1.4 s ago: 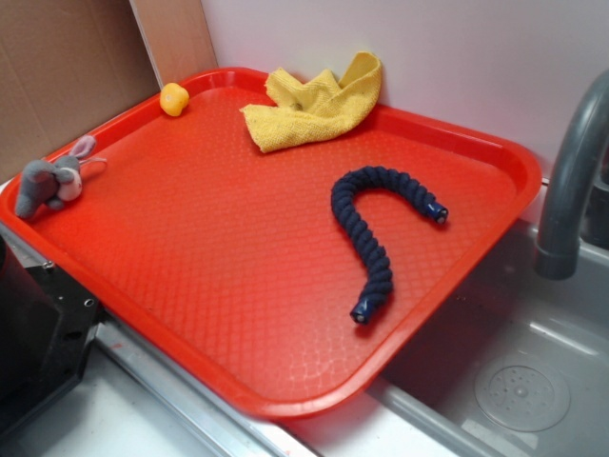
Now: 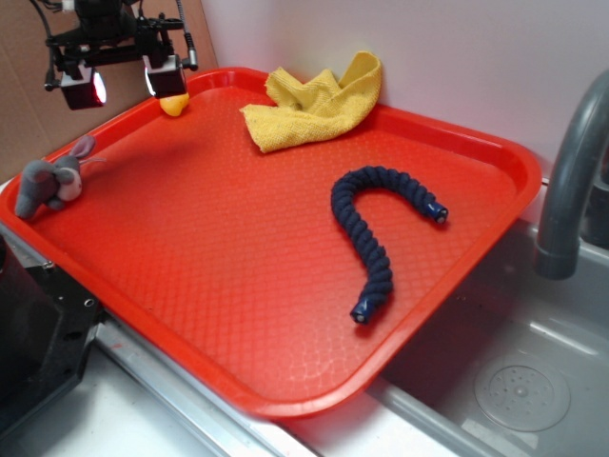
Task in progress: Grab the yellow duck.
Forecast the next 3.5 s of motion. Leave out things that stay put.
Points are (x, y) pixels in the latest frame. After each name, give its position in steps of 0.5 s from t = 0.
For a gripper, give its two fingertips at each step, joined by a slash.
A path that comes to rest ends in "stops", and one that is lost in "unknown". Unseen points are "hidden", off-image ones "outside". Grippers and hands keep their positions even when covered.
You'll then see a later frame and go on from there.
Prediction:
yellow rubber duck: (174, 99) (174, 99) (174, 99) (180, 97) (193, 88) (169, 69) (171, 55) (143, 50)
black robot gripper: (101, 105)/(156, 97) (102, 106)/(156, 98) (135, 109)/(185, 93) (159, 109)/(205, 94) (181, 111)/(219, 99) (159, 90)/(182, 86) (167, 74)/(185, 73) (138, 69)/(154, 69)

